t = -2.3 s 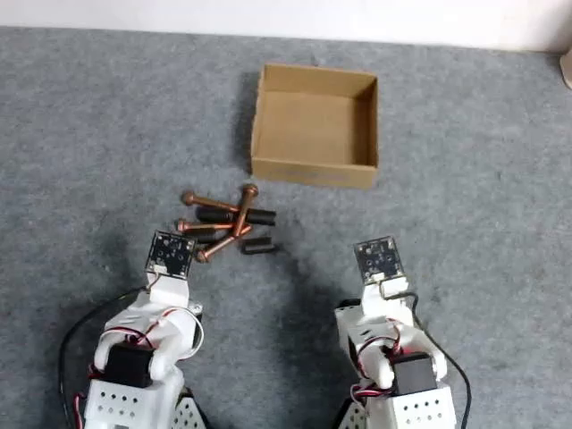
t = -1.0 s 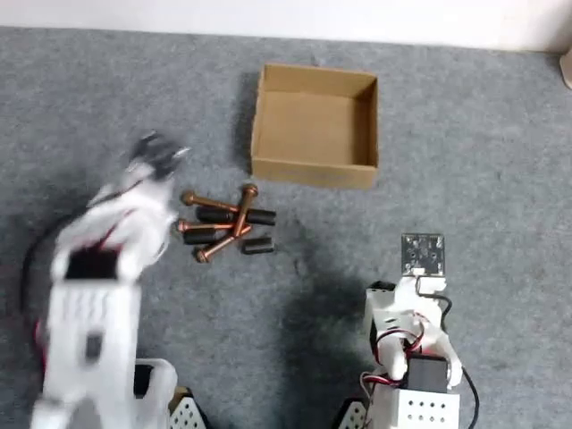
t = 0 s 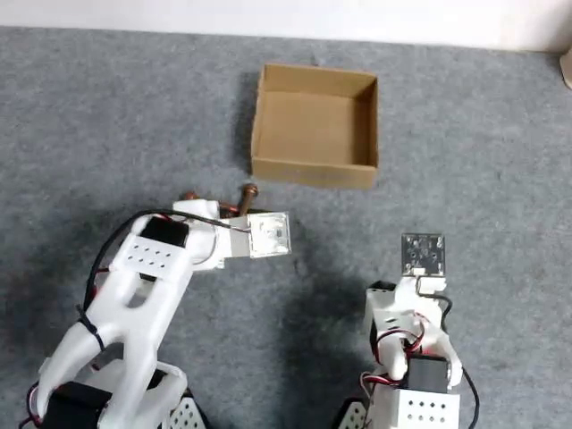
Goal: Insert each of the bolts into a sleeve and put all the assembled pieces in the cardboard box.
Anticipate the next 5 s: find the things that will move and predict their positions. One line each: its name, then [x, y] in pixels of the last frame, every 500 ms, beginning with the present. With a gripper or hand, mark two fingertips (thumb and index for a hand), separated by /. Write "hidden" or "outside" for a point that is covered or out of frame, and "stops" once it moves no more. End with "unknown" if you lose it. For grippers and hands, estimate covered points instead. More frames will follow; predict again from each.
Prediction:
left gripper: [202, 240]/[204, 252] [158, 222]/[167, 225] [129, 216]/[141, 214] [111, 219]/[124, 214] [97, 221]/[110, 214] [97, 221]/[110, 214] [100, 219]/[114, 213] [114, 210]/[133, 206] [129, 200]/[152, 198] [188, 204]/[217, 216] [233, 206]/[267, 225]
right gripper: [404, 291]/[413, 292] [373, 293]/[384, 288] [333, 284]/[346, 273] [288, 269]/[301, 250] [253, 256]/[265, 232] [253, 255]/[263, 235] [257, 252]/[265, 237] [275, 250]/[285, 237] [292, 247]/[305, 237] [314, 253]/[328, 244] [327, 259]/[341, 250]

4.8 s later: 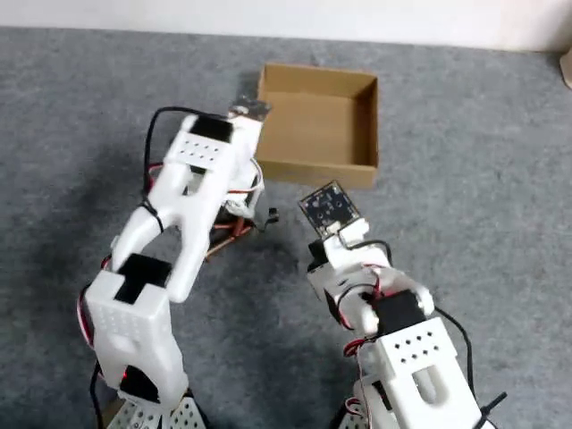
copper bolt: [245, 210] [245, 210] [245, 210] [244, 210] [244, 210] [244, 211] [244, 211] [249, 209] hidden hidden [187, 145]
black sleeve: [263, 215] [261, 213] [257, 212] [256, 209] [261, 209] [266, 217] [275, 225] stops
left gripper: [231, 207]/[263, 230] [235, 204]/[270, 221] [237, 200]/[271, 216] [233, 194]/[265, 210] [226, 192]/[256, 207] [226, 203]/[255, 215] [234, 202]/[260, 216] [246, 199]/[261, 208] [250, 175]/[260, 179] [215, 129]/[227, 133] [181, 138]/[196, 142]
right gripper: [327, 258]/[341, 249] [326, 261]/[340, 252] [324, 262]/[338, 253] [324, 263]/[338, 254] [324, 263]/[338, 254] [324, 263]/[338, 254] [321, 261]/[336, 252] [319, 260]/[333, 251] [319, 260]/[333, 251] [319, 260]/[333, 251] [316, 255]/[331, 246]

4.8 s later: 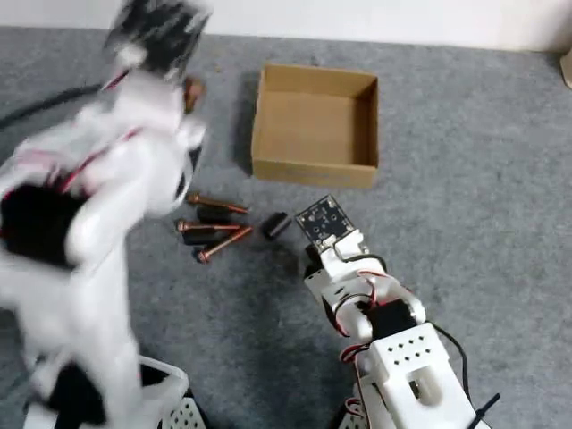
copper bolt: [187, 105] [188, 206] [189, 162] [216, 176] [237, 189] [256, 215] [257, 216] [258, 217] [261, 222] [271, 240] [274, 246]
black sleeve: hidden hidden [260, 237] [259, 248] [267, 245] [282, 237] [278, 241] [275, 245] stops
left gripper: [182, 97]/[197, 101] [180, 199]/[196, 203] [175, 146]/[198, 140] [198, 161]/[218, 154] [219, 174]/[238, 166] [241, 198]/[261, 192] [242, 198]/[261, 193] [243, 199]/[262, 193] [246, 204]/[265, 199] [254, 221]/[295, 223] [249, 223]/[313, 228]
right gripper: [319, 260]/[333, 251] [311, 248]/[326, 239] [248, 244]/[267, 230] [248, 255]/[268, 239] [256, 253]/[275, 237] [269, 247]/[289, 230] [266, 250]/[286, 233] [264, 253]/[282, 235] stops

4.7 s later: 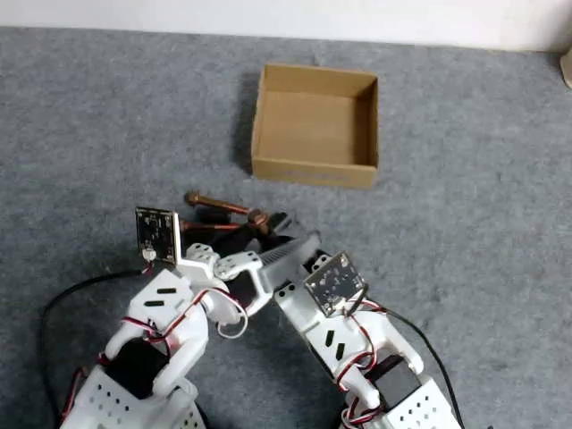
copper bolt: [273, 244] [275, 248] [278, 252] [288, 242] [325, 180] [355, 151] hidden [357, 149] hidden [357, 149] [357, 149]
black sleeve: [275, 248] [276, 249] [276, 250] [285, 237] [317, 184] hidden hidden [356, 150] hidden [356, 150] [356, 150]
left gripper: [254, 224]/[318, 234] [246, 223]/[309, 224] [230, 215]/[288, 209] [190, 189]/[230, 181] [173, 190]/[211, 181] [170, 191]/[210, 184] [169, 191]/[209, 185] [169, 191]/[209, 185] [169, 191]/[209, 185] [169, 191]/[209, 185] [125, 190]/[165, 178]
right gripper: [265, 255]/[283, 237] [266, 256]/[284, 239] [266, 257]/[285, 240] [274, 245]/[293, 228] [313, 187]/[331, 174] [346, 149]/[364, 144] [348, 141]/[373, 138] [348, 130]/[378, 126] [327, 127]/[359, 116] [290, 256]/[311, 226] [280, 268]/[295, 234]
human hand: outside outside outside outside outside [481, 420]/[429, 416] [436, 418]/[380, 409] outside outside outside outside

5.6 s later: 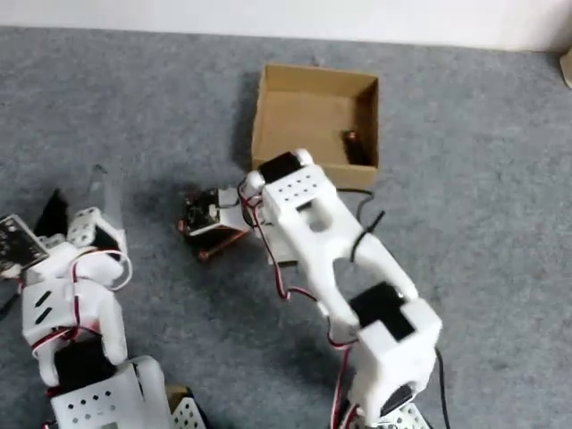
copper bolt: [217, 204] [217, 204] [217, 204] hidden [217, 204] [217, 204] [217, 204] [217, 201] [213, 189] [208, 176] [214, 177]
copper bolt: [208, 226] [208, 226] [208, 226] [208, 226] [208, 226] [208, 226] [208, 226] [208, 226] [207, 231] [205, 238] [204, 242]
copper bolt: [223, 244] [223, 244] [223, 244] [223, 244] [223, 244] [223, 244] [223, 244] [223, 244] [227, 250] [232, 257] [235, 261]
black sleeve: hidden hidden [213, 214] [213, 214] [213, 214] [213, 214] [213, 214] [213, 212] [210, 216] [207, 221] [205, 224]
black sleeve: [199, 237] [199, 237] [199, 237] [199, 237] [199, 237] [199, 237] [199, 237] [199, 237] [198, 243] [195, 250] [194, 254]
left gripper: [58, 189]/[98, 166] [48, 190]/[88, 166] [51, 194]/[90, 170] [61, 193]/[100, 169] [109, 189]/[149, 173] [198, 207]/[245, 202] [202, 215]/[261, 212] [198, 208]/[227, 193] [195, 190]/[214, 176] [193, 170]/[209, 161] [198, 165]/[213, 158]
right gripper: [276, 247]/[287, 213] [271, 240]/[282, 209] [273, 235]/[280, 213] [271, 232]/[277, 214] [283, 179]/[294, 164] [364, 178]/[377, 166] [368, 213]/[382, 201] [367, 222]/[381, 210] [365, 225]/[378, 214] [361, 229]/[375, 217] [344, 234]/[359, 222]

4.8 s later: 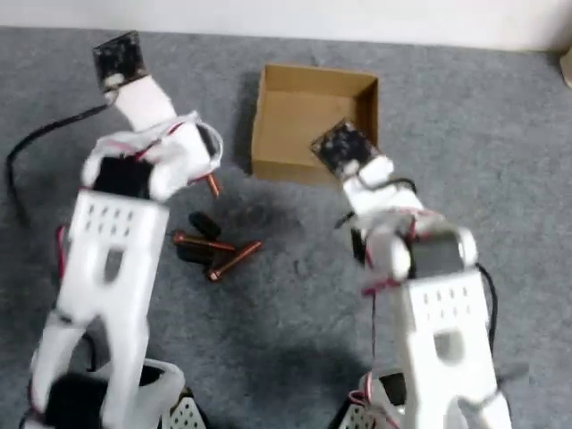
copper bolt: [206, 168] [226, 189] [247, 211] [263, 219] [280, 227] [282, 230] [278, 228] [280, 230] [286, 235] [293, 240] [298, 246]
left gripper: [192, 158]/[206, 152] [208, 175]/[224, 168] [223, 191]/[243, 184] [243, 198]/[262, 194] [262, 205]/[282, 203] [264, 205]/[283, 202] [260, 205]/[281, 204] [262, 207]/[283, 205] [267, 211]/[290, 212] [260, 209]/[292, 211] [231, 198]/[277, 197]
right gripper: [359, 231]/[374, 219] [321, 240]/[337, 227] [283, 248]/[301, 235] [286, 248]/[303, 234] [288, 248]/[306, 232] [289, 251]/[307, 237] [280, 258]/[299, 242] [280, 256]/[299, 240] [283, 247]/[301, 229] stops

